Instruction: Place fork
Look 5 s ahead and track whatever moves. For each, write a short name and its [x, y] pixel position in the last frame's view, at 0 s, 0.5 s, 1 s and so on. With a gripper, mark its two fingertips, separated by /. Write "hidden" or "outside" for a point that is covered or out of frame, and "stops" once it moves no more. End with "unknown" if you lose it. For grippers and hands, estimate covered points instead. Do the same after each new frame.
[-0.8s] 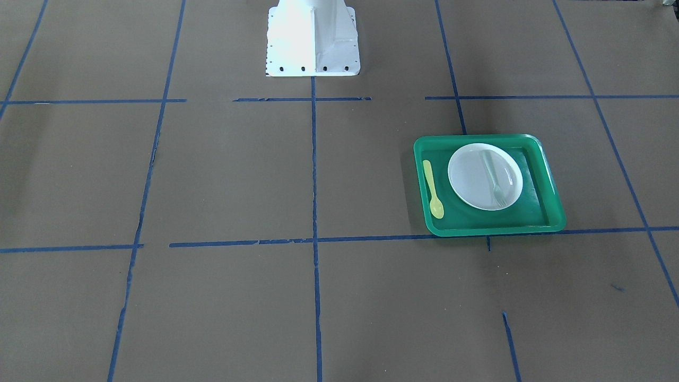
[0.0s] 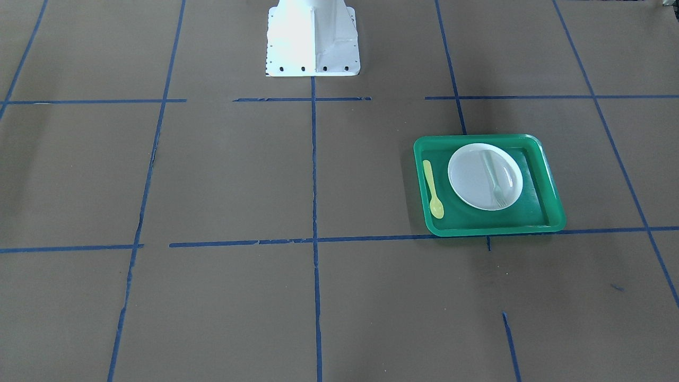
pale green plastic fork: [493, 178] [493, 178] [493, 178] [493, 178] [493, 178] [493, 178] [494, 178] [494, 175] [501, 175] [520, 176] [536, 178]
robot's left gripper: outside outside/[655, 138] [627, 162]/[588, 159] [551, 171]/[516, 171] [516, 177]/[484, 180] [508, 178]/[477, 180] [500, 179]/[483, 181] [492, 179]/[487, 179] [509, 175]/[503, 175] [541, 174]/[535, 174] [546, 175]/[531, 174]

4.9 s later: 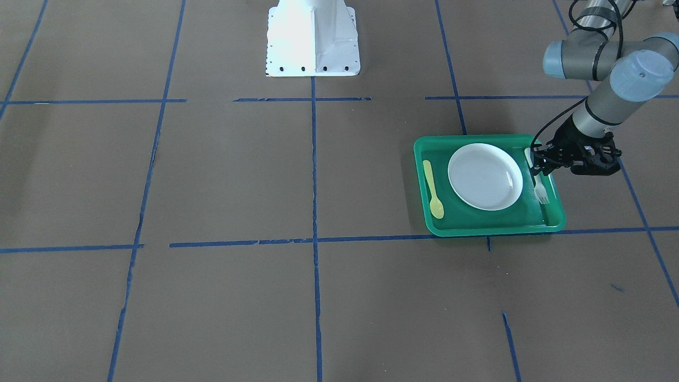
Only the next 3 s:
robot's left gripper: [543, 175]/[534, 175] [564, 172]/[530, 170] [623, 163]/[586, 160] outside outside stops

